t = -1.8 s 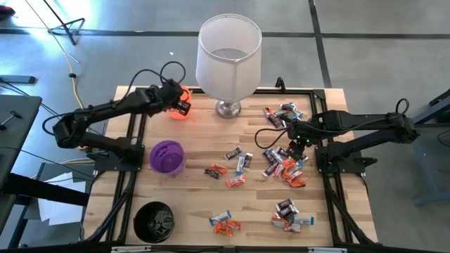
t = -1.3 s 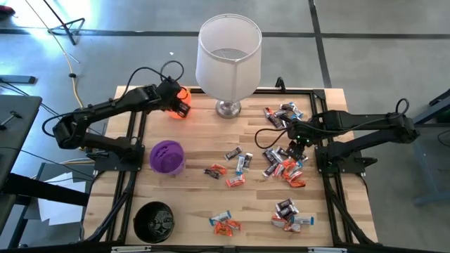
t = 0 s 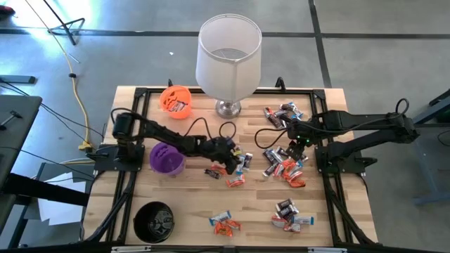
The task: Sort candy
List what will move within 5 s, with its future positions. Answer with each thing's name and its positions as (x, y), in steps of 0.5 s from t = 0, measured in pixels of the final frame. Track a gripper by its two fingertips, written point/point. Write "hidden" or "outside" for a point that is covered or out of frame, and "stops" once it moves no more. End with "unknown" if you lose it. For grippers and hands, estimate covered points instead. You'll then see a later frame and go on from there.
blue and white candy bar: (240, 164) (240, 164) hidden hidden hidden (240, 151) (202, 125) (179, 109) hidden hidden (180, 105)
robot's left gripper: (239, 160)/(241, 163) (238, 159)/(241, 164) (240, 160)/(243, 165) (238, 162)/(242, 166) (238, 163)/(239, 163) (236, 160)/(236, 160) (193, 125)/(193, 125) (174, 112)/(174, 112) (174, 99)/(174, 99) (171, 93)/(174, 95) (189, 117)/(192, 119)

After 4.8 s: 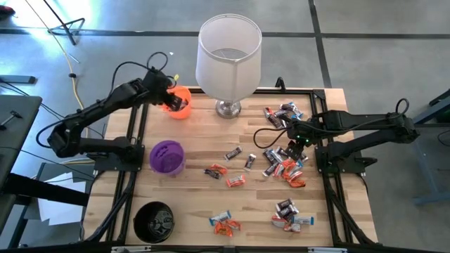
robot's left gripper: (173, 98)/(176, 99) (212, 141)/(213, 144) (230, 159)/(231, 162) (233, 150)/(235, 154) (231, 151)/(233, 155) (230, 152)/(231, 154) (223, 145)/(223, 145) (177, 148)/(178, 148) (167, 148)/(171, 150) (191, 160)/(193, 165) (205, 168)/(204, 173)

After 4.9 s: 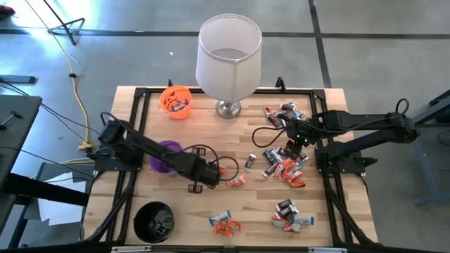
robot's left gripper: (202, 167)/(201, 171) (213, 171)/(212, 176) (215, 170)/(214, 175) (215, 172)/(214, 173) (212, 171)/(212, 172) (209, 164)/(209, 165) (179, 146)/(180, 147) (167, 147)/(168, 149) (190, 153)/(192, 158) (232, 156)/(233, 161) (241, 151)/(244, 155)

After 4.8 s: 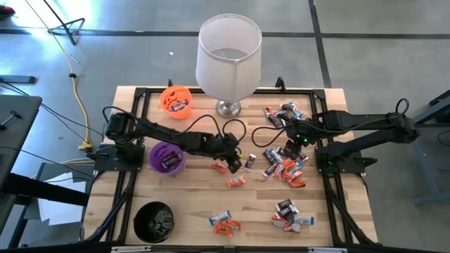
brown and silver candy bar: (250, 162) (250, 162) hidden hidden hidden (219, 139) (178, 138) hidden hidden (171, 160) (171, 160)
robot's left gripper: (237, 153)/(240, 156) (247, 154)/(251, 157) (247, 158)/(252, 163) (247, 159)/(251, 164) (244, 161)/(245, 161) (232, 153)/(233, 153) (191, 141)/(191, 141) (168, 145)/(169, 146) (179, 150)/(183, 153) (204, 157)/(205, 163) (214, 162)/(213, 167)

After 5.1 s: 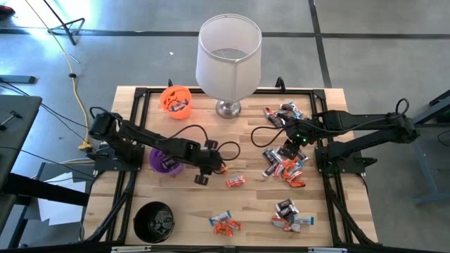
orange wrapped candy: (219, 167) (220, 167) (220, 168) (221, 168) (218, 164) hidden (180, 187) hidden hidden hidden (157, 220)
robot's left gripper: (217, 162)/(216, 168) (220, 161)/(219, 166) (220, 165)/(219, 170) (220, 167)/(219, 168) (216, 163)/(216, 164) (199, 169)/(199, 170) (171, 191)/(172, 192) (146, 218)/(147, 219) (151, 218)/(154, 221) (188, 182)/(191, 186) (220, 178)/(220, 182)

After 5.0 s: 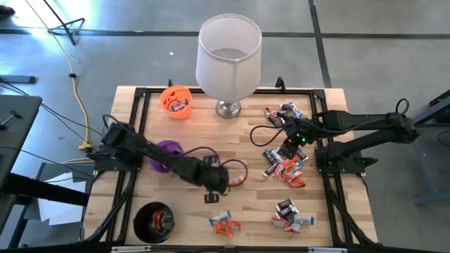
orange and silver candy: (236, 181) (236, 181) hidden hidden hidden hidden (195, 161) hidden hidden (153, 213) hidden
robot's left gripper: (220, 178)/(220, 182) (237, 179)/(237, 183) (238, 180)/(237, 185) (238, 176)/(237, 181) (237, 177)/(236, 178) (230, 175)/(230, 175) (217, 172)/(217, 172) (191, 181)/(191, 182) (165, 207)/(165, 207) (149, 219)/(150, 219) (153, 217)/(156, 221)

